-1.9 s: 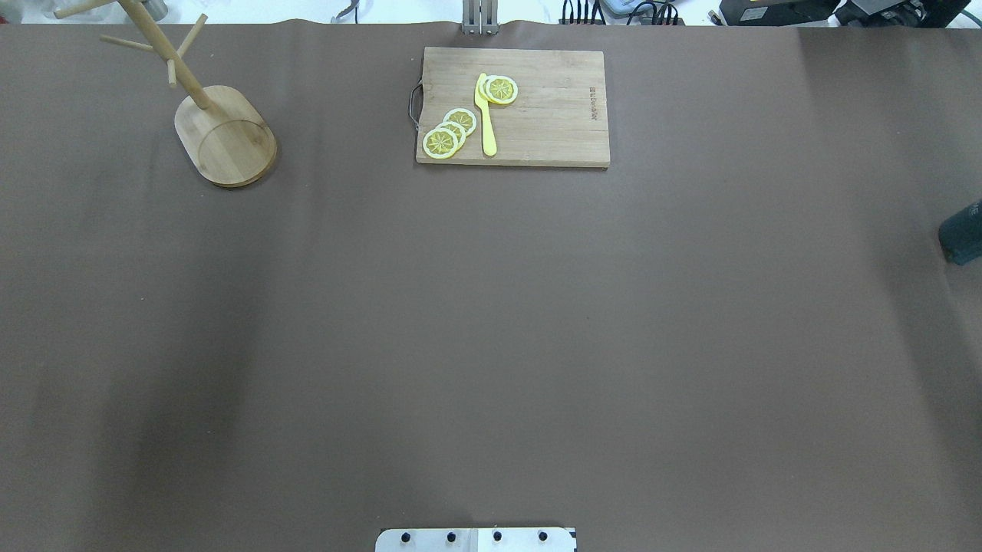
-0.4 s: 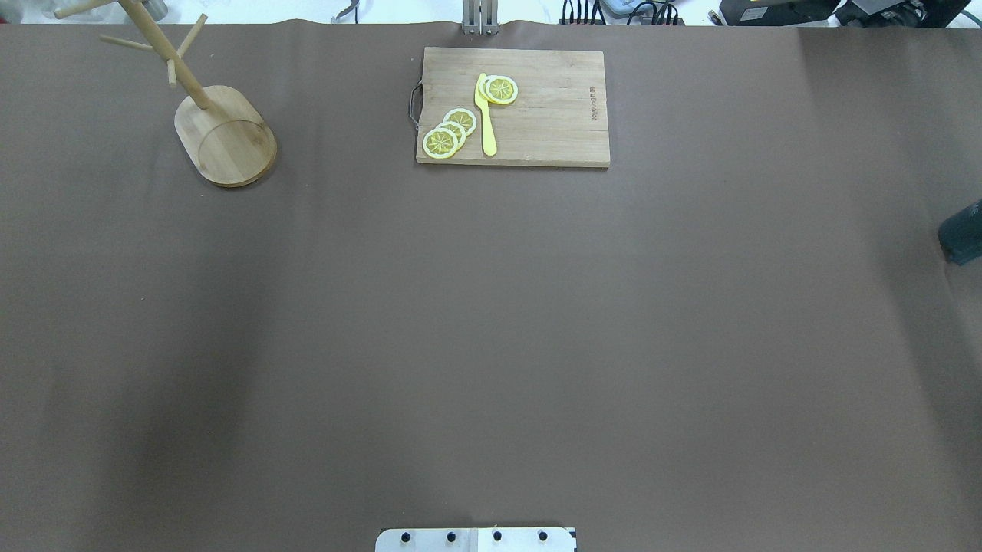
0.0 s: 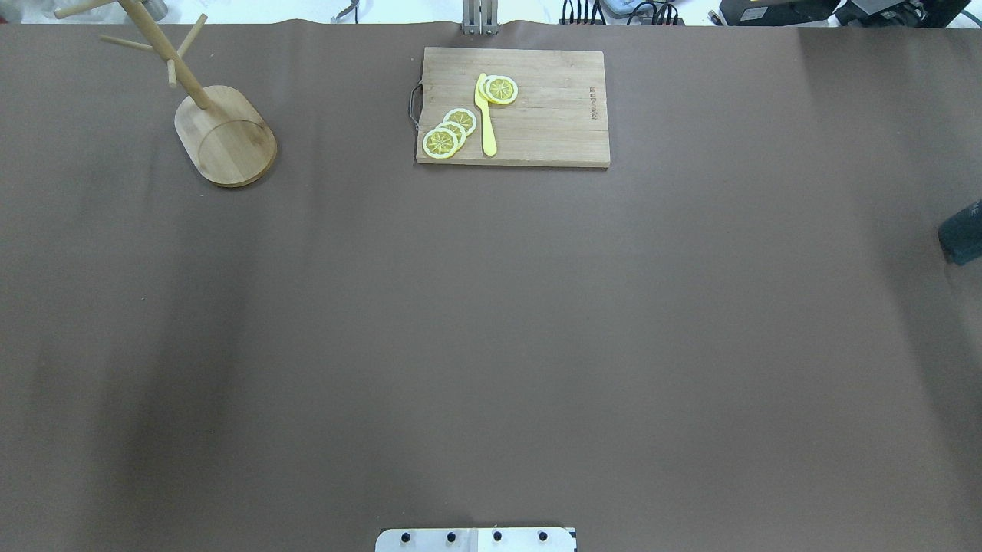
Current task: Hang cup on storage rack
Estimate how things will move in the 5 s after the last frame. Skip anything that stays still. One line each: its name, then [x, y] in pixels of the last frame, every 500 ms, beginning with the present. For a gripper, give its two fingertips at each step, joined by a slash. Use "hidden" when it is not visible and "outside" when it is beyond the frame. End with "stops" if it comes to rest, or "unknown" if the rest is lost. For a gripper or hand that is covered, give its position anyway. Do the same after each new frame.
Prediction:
blue mug: [964, 235] [964, 235] [964, 235] [964, 235] [964, 235] [895, 227] [819, 219] [724, 218] [558, 261] [502, 292] [490, 303]
robot's right gripper: outside outside outside outside outside outside [948, 188]/[950, 188] [753, 210]/[756, 210] [582, 261]/[585, 261] [525, 297]/[527, 298] [517, 307]/[520, 307]

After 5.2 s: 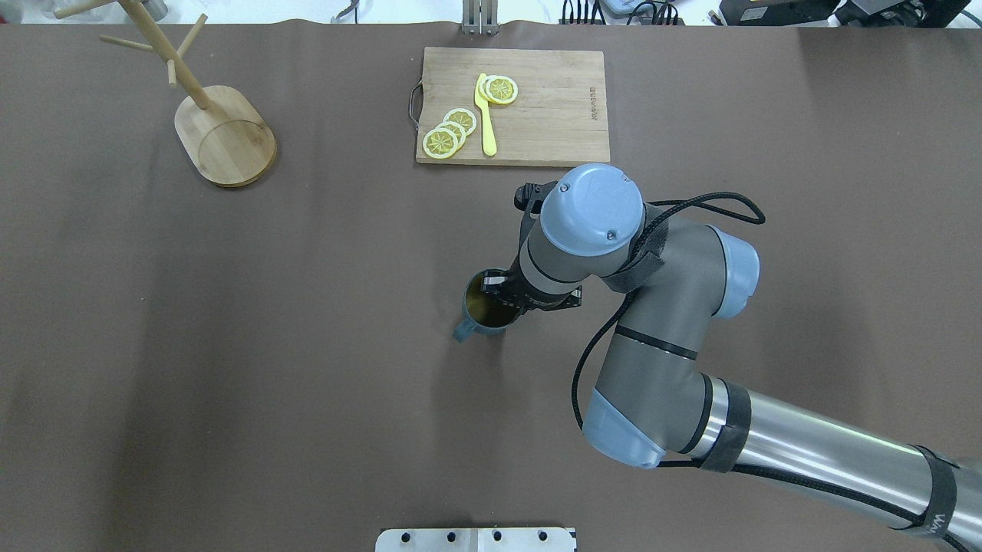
robot's left gripper: outside outside outside outside [4, 176]/[29, 210] [108, 165]/[130, 201] [229, 191]/[253, 227] [297, 240]/[322, 269] [336, 268]/[361, 302] [395, 301]/[423, 340] [409, 307]/[435, 348]
robot's right gripper: [512, 310]/[514, 311] [498, 313]/[516, 316] [499, 255]/[560, 271] [614, 206]/[674, 214] [723, 193]/[781, 191] [790, 188]/[848, 181] [851, 177]/[908, 165] [869, 174]/[926, 162] [879, 177]/[937, 165] [886, 179]/[945, 167] [895, 181]/[953, 168]

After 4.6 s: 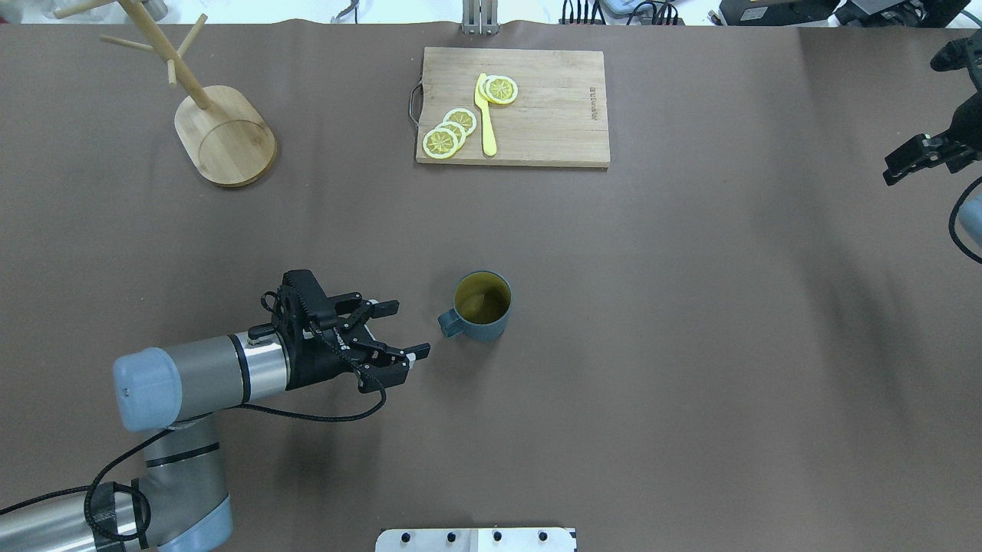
blue mug: [480, 305] [480, 305] [480, 305] [480, 305] [480, 305] [480, 305] [480, 301] [479, 297] [454, 258] [414, 197] [363, 127]
robot's left gripper: [401, 304]/[428, 344] [413, 308]/[439, 350] [425, 304]/[451, 344] [431, 298]/[455, 334] [432, 301]/[452, 331] [434, 304]/[451, 330] [439, 305]/[454, 328] [447, 310]/[453, 320] [424, 268]/[433, 276] [389, 220]/[398, 224] [352, 162]/[359, 159]

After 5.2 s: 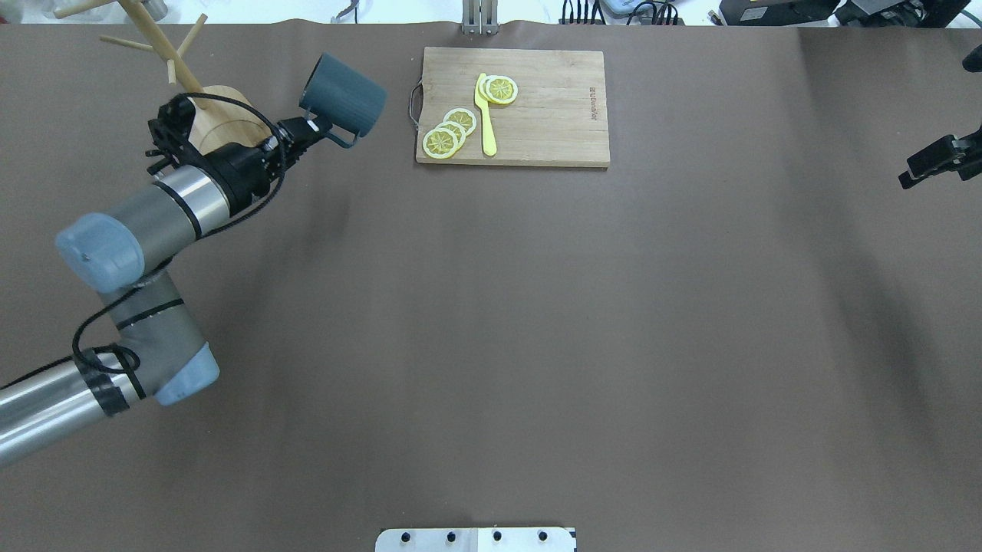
blue mug: [342, 98] [287, 32] [271, 9] [243, 6] [216, 3] [215, 7] [207, 10] [192, 11] [178, 13] stops
robot's left gripper: [329, 131]/[334, 125] [281, 64]/[279, 52] [256, 13]/outside outside outside [214, 15]/[205, 0] [195, 20]/[185, 5] [179, 22]/[170, 7] [167, 24]/[157, 9] [165, 29]/[155, 14] [174, 46]/[147, 5]
robot's right gripper: [904, 183]/[958, 175] [918, 177]/[972, 171] [945, 181]/outside [950, 177]/outside stops

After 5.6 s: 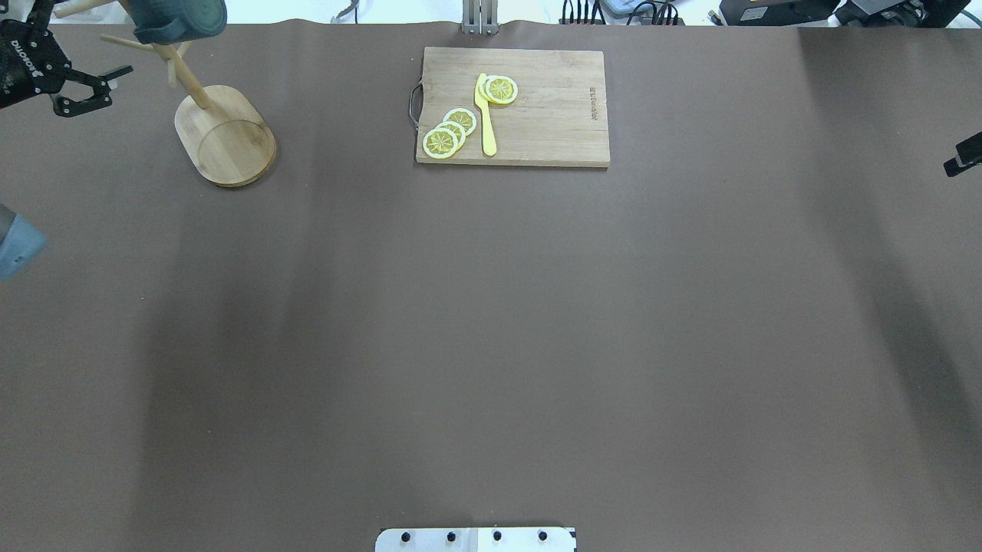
robot's left gripper: [136, 65]/outside [26, 72]/[1, 8] outside outside outside outside outside outside outside outside outside
robot's right gripper: [949, 171]/outside [949, 171]/outside [950, 173]/outside [950, 174]/outside [952, 177]/outside [953, 180]/outside [954, 182]/outside [954, 183]/outside [951, 182]/outside [949, 180]/outside [971, 186]/outside

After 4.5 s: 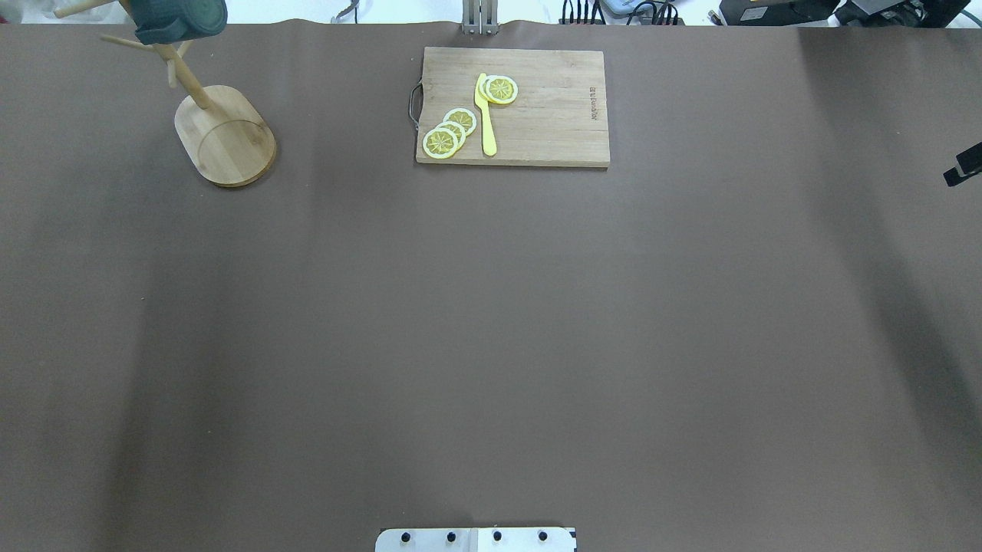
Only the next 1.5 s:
robot's right gripper: [949, 181]/outside [971, 186]/outside [978, 184]/outside [980, 181]/outside

